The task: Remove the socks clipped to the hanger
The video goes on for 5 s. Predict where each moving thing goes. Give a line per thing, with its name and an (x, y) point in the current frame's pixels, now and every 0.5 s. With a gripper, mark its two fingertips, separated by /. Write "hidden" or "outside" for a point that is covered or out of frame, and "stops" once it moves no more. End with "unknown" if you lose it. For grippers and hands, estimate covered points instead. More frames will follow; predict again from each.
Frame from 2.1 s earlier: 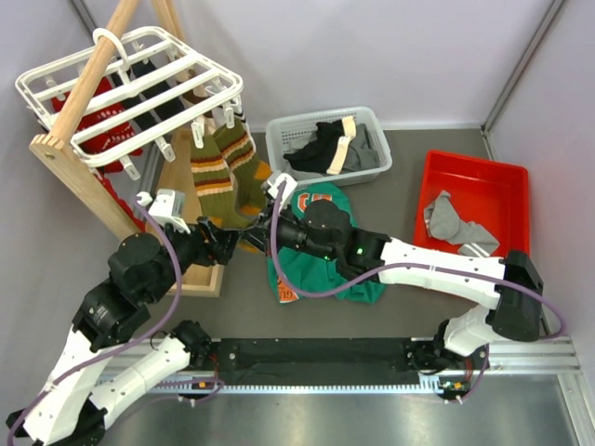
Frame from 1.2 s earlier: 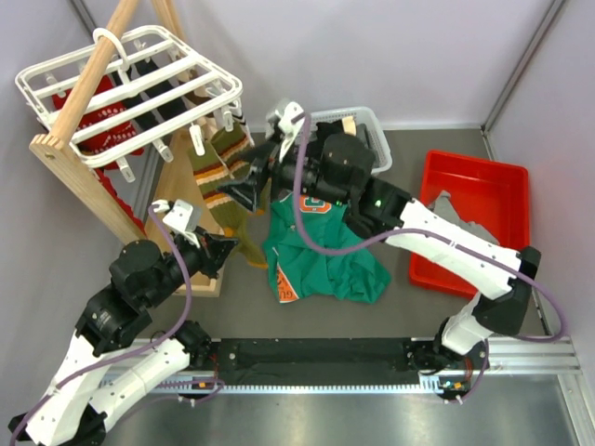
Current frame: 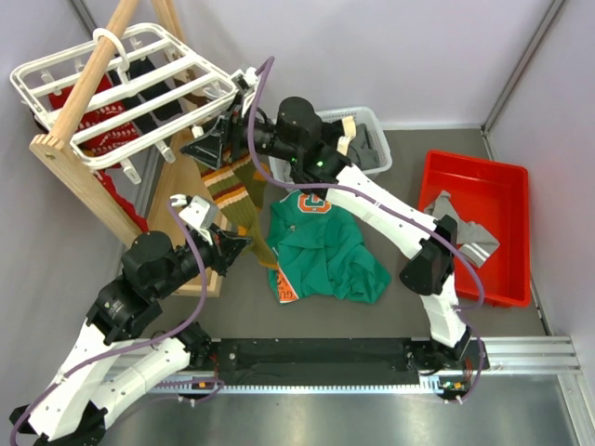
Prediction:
olive striped sock: (233, 205) (232, 207) (253, 250) (256, 257) (260, 252) (265, 246) (332, 212) (451, 197) (474, 223) (462, 220) (466, 218)
olive striped sock: (248, 170) (245, 173) (236, 183) (241, 164) (248, 156) (250, 148) stops
white sock with black stripes: hidden (245, 149) (242, 153) (239, 131) (251, 123) (254, 117) stops
robot's left gripper: (251, 237)/(251, 237) (251, 238)/(251, 238) (249, 242)/(249, 242) (249, 245)/(249, 245) (252, 246)/(252, 246) (252, 239)/(259, 246) (239, 230)/(265, 251) (241, 227)/(269, 248) (245, 236)/(272, 256) stops
robot's right gripper: (180, 151)/(193, 134) (184, 136)/(184, 136) (184, 140)/(186, 137) (222, 187)/(230, 169) (272, 244)/(277, 219) (266, 241)/(266, 241) (346, 197)/(346, 197) (474, 174)/(474, 174) (473, 193)/(485, 200) (423, 163)/(444, 169) (324, 153)/(340, 145)

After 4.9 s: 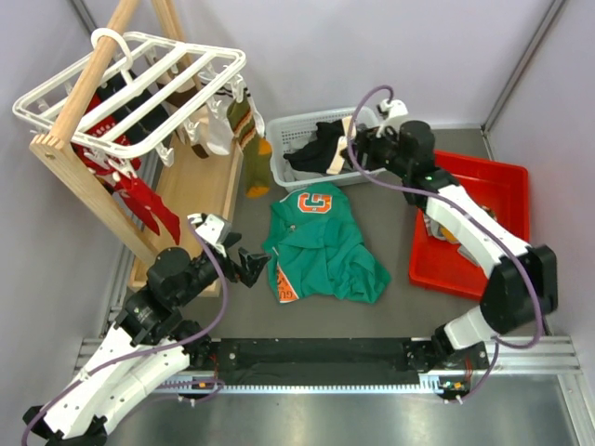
olive striped sock: (251, 148) (250, 146) (250, 149) (247, 150) (244, 152) (235, 160) (224, 175) (221, 185) (222, 190) stops
white sock with black stripes: (254, 115) (254, 115) (252, 116) (249, 116) (247, 115) (252, 118) (249, 132) (242, 140) (240, 147) (243, 149) (246, 147)
white sock with black stripes: (218, 122) (218, 121) (219, 120) (215, 120) (211, 121) hidden hidden hidden hidden hidden (237, 138)
robot's left gripper: (243, 234)/(271, 253) (242, 233)/(269, 252) (241, 234)/(269, 253) (242, 234)/(270, 253) (240, 234)/(269, 252) (228, 229)/(260, 243) (224, 226)/(256, 238) (242, 233)/(242, 233) (246, 237)/(247, 237) (250, 240)/(250, 240) (250, 240)/(251, 240)
robot's right gripper: (342, 152)/(359, 147) (272, 163)/(283, 145) (249, 164)/(259, 144) (245, 167)/(256, 148) (257, 174)/(257, 174) (241, 183)/(241, 183) (212, 222)/(212, 222) (210, 226)/(218, 210) (211, 141)/(230, 116) (202, 129)/(225, 103) (206, 133)/(230, 107)

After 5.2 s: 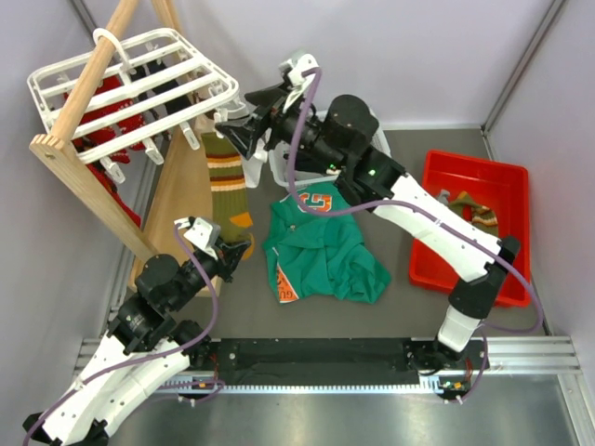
olive striped sock: (228, 190) (226, 188) (226, 190) (226, 190) (235, 238) (238, 249) (249, 268) (254, 264) (290, 230) (378, 210) (461, 231)
robot's left gripper: (250, 240)/(250, 240) (250, 239)/(250, 240) (249, 240)/(250, 240) (250, 240)/(250, 241) (250, 241)/(250, 241) (254, 248)/(254, 248) (266, 263)/(266, 263) (270, 266)/(270, 266) (258, 243)/(279, 268) (248, 234)/(275, 250) (241, 233)/(269, 249)
robot's right gripper: (217, 126)/(244, 99) (219, 125)/(244, 100) (211, 130)/(231, 112) (207, 116)/(216, 108) (212, 111)/(213, 110) (235, 176)/(252, 155) (267, 253)/(268, 227) (255, 258)/(255, 257) (281, 213)/(281, 213) (424, 169)/(424, 169) (477, 200)/(477, 201)

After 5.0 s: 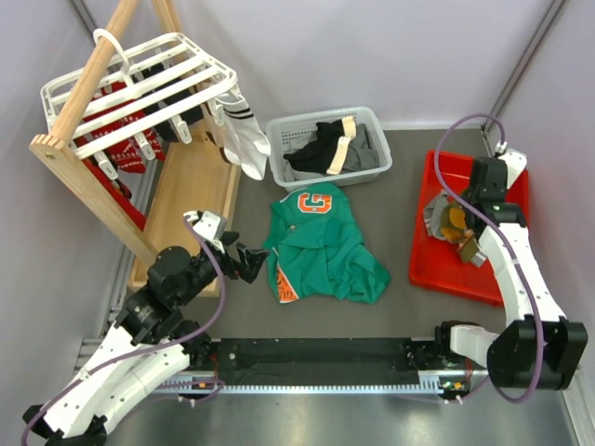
olive striped sock: (462, 231) (449, 226) (449, 226) (449, 226) (449, 226) (449, 226) (449, 226) (449, 226) (449, 226) (449, 226) hidden
white sock with black stripes: (245, 136) (242, 137) (244, 136) (242, 137) (241, 137) (238, 137) (227, 151) (219, 163) (217, 158) (228, 160) (230, 165)
robot's left gripper: (241, 233)/(269, 249) (239, 234)/(267, 252) (232, 233)/(261, 252) (230, 232)/(259, 249) (229, 232)/(259, 248) (223, 229)/(255, 243) (216, 215)/(251, 226) (208, 198)/(246, 209) (235, 194)/(235, 194) (239, 208)/(239, 208) (242, 214)/(242, 214)
robot's right gripper: (477, 200)/(477, 201) (469, 179)/(485, 187) (383, 152)/(401, 150) (295, 138)/(310, 127) (241, 136)/(249, 127) (232, 140)/(232, 140) (224, 149)/(224, 149) (212, 164)/(212, 164) (211, 163)/(212, 163) (213, 148)/(230, 136) (232, 101)/(250, 90)

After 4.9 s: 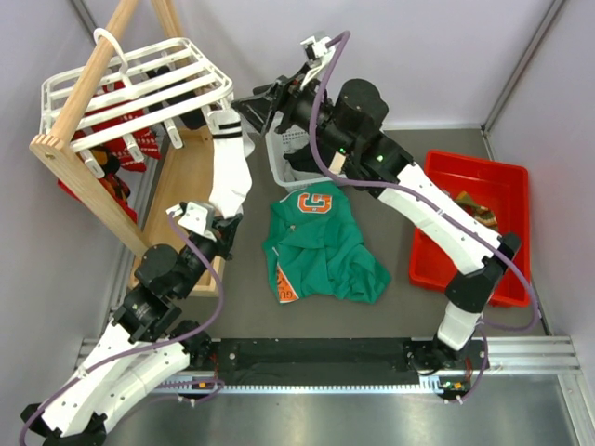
white sock with black stripes: (230, 164) (230, 167) (231, 167) (237, 184) (239, 215) (237, 242) (240, 233) (245, 228) (274, 212) (423, 169) (456, 204)
robot's left gripper: (241, 213)/(241, 213) (243, 216)/(243, 216) (244, 217)/(244, 217) (245, 218)/(245, 218) (244, 221)/(244, 221) (239, 231)/(239, 231) (252, 233)/(252, 233) (252, 231)/(252, 231) (239, 219)/(267, 240) (239, 227)/(269, 243) (238, 230)/(268, 244)
robot's right gripper: (233, 105)/(251, 93) (228, 111)/(244, 102) (221, 102)/(236, 95) (219, 103)/(222, 102) (218, 102)/(222, 100) (250, 190)/(262, 170) (256, 249)/(256, 221) (246, 244)/(246, 235) (273, 208)/(273, 208) (427, 160)/(427, 160) (469, 190)/(484, 195)

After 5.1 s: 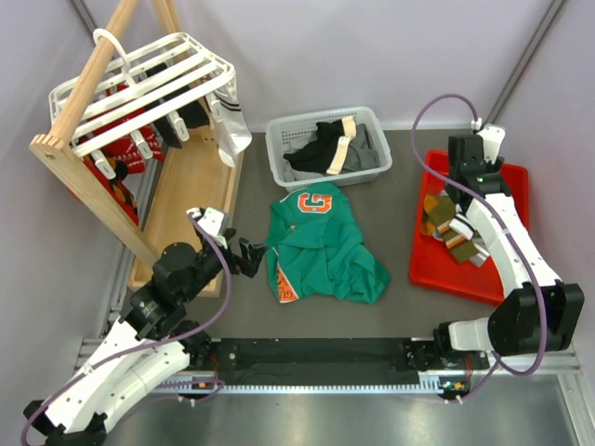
white sock with black stripes: (232, 125) (232, 125) (233, 126) (234, 131) (236, 137) (230, 156) (223, 159) (225, 157) (228, 152) (231, 154) (229, 159)
white plastic clip hanger: (139, 94) (139, 94) (140, 94) (140, 93) (141, 93) (141, 93) (137, 94) (135, 93) (134, 93) (129, 94) (127, 94)
robot's left gripper: (237, 230)/(267, 244) (236, 229)/(266, 245) (233, 228)/(264, 243) (233, 227)/(263, 243) (223, 224)/(256, 237) (210, 201)/(247, 210) (226, 195)/(246, 199) (236, 201)/(236, 201) (239, 204)/(239, 204) (242, 208)/(242, 208) (244, 210)/(244, 210)
robot's right gripper: (466, 181)/(483, 187) (358, 164)/(375, 161) (268, 127)/(284, 113) (240, 129)/(252, 116) (239, 133)/(239, 133) (229, 143)/(229, 143) (217, 158)/(217, 158) (226, 149)/(231, 145) (250, 96)/(260, 92) (236, 100)/(250, 92) (218, 109)/(232, 96)

